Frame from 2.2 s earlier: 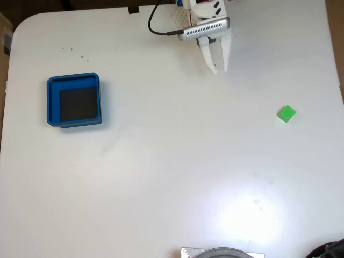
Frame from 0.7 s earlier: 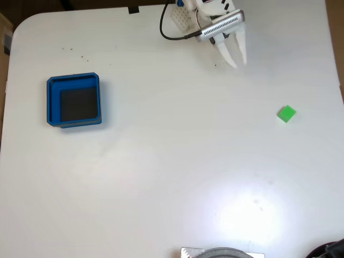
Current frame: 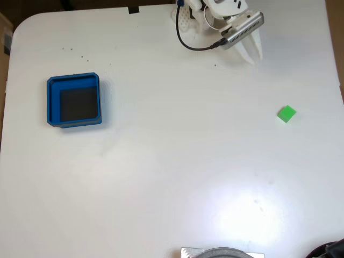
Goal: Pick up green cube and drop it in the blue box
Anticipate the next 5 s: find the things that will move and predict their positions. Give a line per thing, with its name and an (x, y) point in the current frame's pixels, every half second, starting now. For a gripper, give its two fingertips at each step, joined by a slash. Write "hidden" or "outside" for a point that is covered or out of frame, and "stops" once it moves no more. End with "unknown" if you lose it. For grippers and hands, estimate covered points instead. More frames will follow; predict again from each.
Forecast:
gripper: (261, 60)/(260, 61) (276, 63)/(275, 64) (276, 70)/(275, 71) (274, 72)/(270, 75) (284, 80)/(273, 90) (288, 92)/(277, 102) (295, 94)/(284, 104) (294, 99)/(286, 111) (290, 107)/(283, 118) (292, 109)/(285, 120) (289, 110)/(282, 121)

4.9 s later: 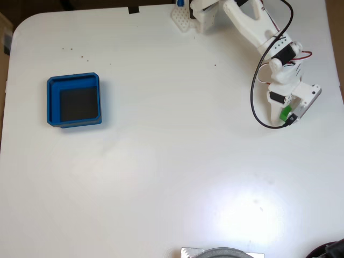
green cube: (288, 114) (290, 114) (290, 114) (290, 114) (292, 113) (283, 106) (258, 101) (215, 106) (153, 100) (103, 88) (83, 89)
gripper: (289, 110)/(282, 121) (293, 112)/(286, 123) (293, 112)/(286, 123) (293, 112)/(286, 122) (293, 112)/(291, 114) (287, 101)/(284, 104) (262, 100)/(259, 102) (229, 110)/(224, 110) (154, 107)/(150, 106) (106, 92)/(102, 89) (83, 99)/(80, 96)

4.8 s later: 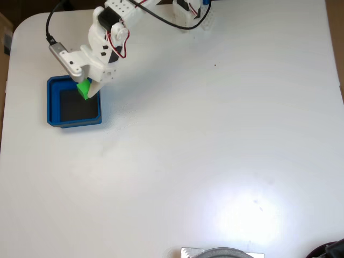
green cube: (84, 89) (80, 90) (75, 90) (71, 91) (71, 95) (70, 100) stops
gripper: (87, 98)/(84, 95) (74, 101)/(71, 98) (74, 102)/(71, 99) (72, 100)/(70, 97) (72, 100)/(67, 95) (72, 100)/(67, 94) (63, 83)/(58, 77) (87, 55)/(86, 54) (116, 43)/(115, 42) (132, 52)/(131, 52) (162, 73)/(162, 73)

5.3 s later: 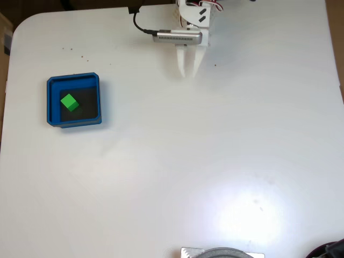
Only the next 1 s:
gripper: (192, 78)/(192, 78) (219, 75)/(219, 75) (219, 75)/(219, 75)

